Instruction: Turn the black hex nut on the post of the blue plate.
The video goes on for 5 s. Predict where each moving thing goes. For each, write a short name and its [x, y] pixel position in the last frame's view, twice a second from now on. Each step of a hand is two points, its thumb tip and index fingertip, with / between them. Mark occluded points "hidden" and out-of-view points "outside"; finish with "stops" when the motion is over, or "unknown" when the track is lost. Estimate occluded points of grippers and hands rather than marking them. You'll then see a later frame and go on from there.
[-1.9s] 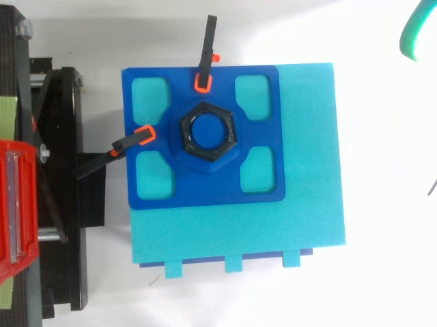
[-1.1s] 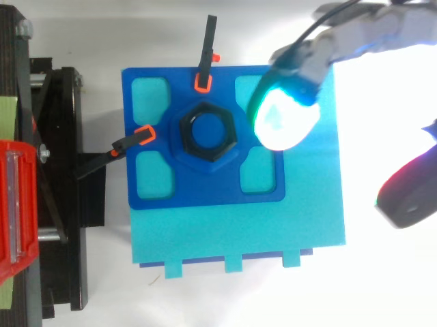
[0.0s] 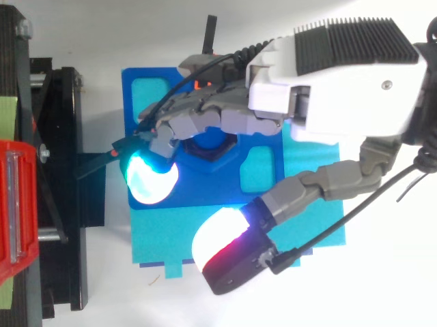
five-fingered robot hand: [203, 251]/[150, 193] [205, 234]/[156, 178] [207, 218]/[163, 163] [209, 200]/[169, 146] [221, 155]/[180, 108] [220, 142]/[175, 93] [218, 173]/[173, 123] [215, 205]/[172, 153] [217, 208]/[173, 159] [225, 175]/[175, 127] [242, 140]/[190, 99]

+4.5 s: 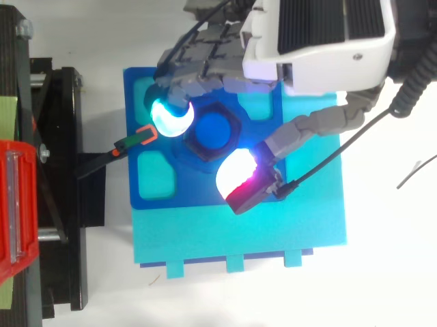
five-fingered robot hand: [225, 175]/[175, 127] [242, 140]/[190, 99] [235, 140]/[184, 98] [212, 185]/[159, 135] [209, 219]/[162, 168] [214, 209]/[167, 159] [219, 196]/[171, 148] [223, 179]/[172, 132] [226, 164]/[173, 118] [221, 163]/[169, 117] [206, 193]/[151, 141]

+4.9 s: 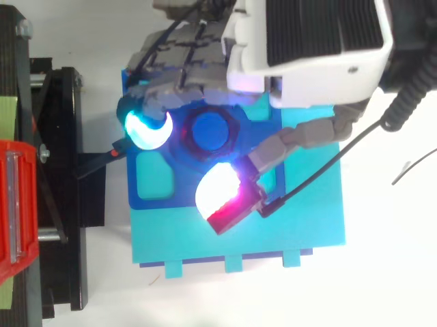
five-fingered robot hand: [205, 193]/[150, 140] [211, 193]/[158, 141] [217, 193]/[167, 142] [234, 162]/[180, 115] [237, 166]/[178, 117] [218, 212]/[157, 158] [218, 228]/[163, 173] [227, 206]/[172, 154] [237, 167]/[183, 120] [239, 149]/[185, 101] [227, 169]/[171, 116]

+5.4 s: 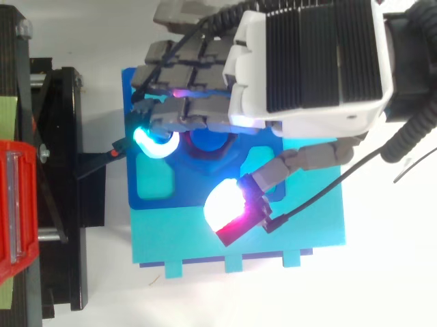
five-fingered robot hand: [213, 206]/[159, 149] [221, 200]/[169, 144] [231, 175]/[181, 122] [238, 154]/[185, 102] [225, 183]/[169, 127] [216, 213]/[164, 155] [221, 215]/[171, 159] [226, 201]/[172, 147] [235, 170]/[180, 120] [224, 175]/[168, 122] [199, 206]/[141, 145]

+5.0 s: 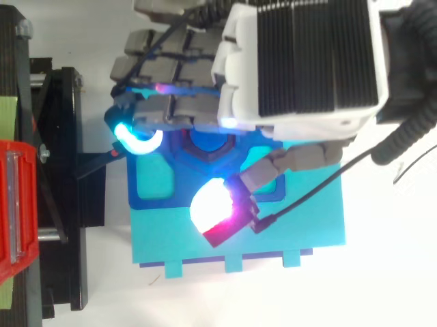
five-fingered robot hand: [199, 206]/[141, 145] [211, 218]/[163, 161] [233, 192]/[171, 159] [234, 170]/[171, 157] [234, 159]/[169, 149] [234, 156]/[169, 146] [254, 168]/[188, 144] [288, 187]/[220, 141] [321, 206]/[252, 137] [359, 216]/[279, 139] [389, 217]/[295, 144]

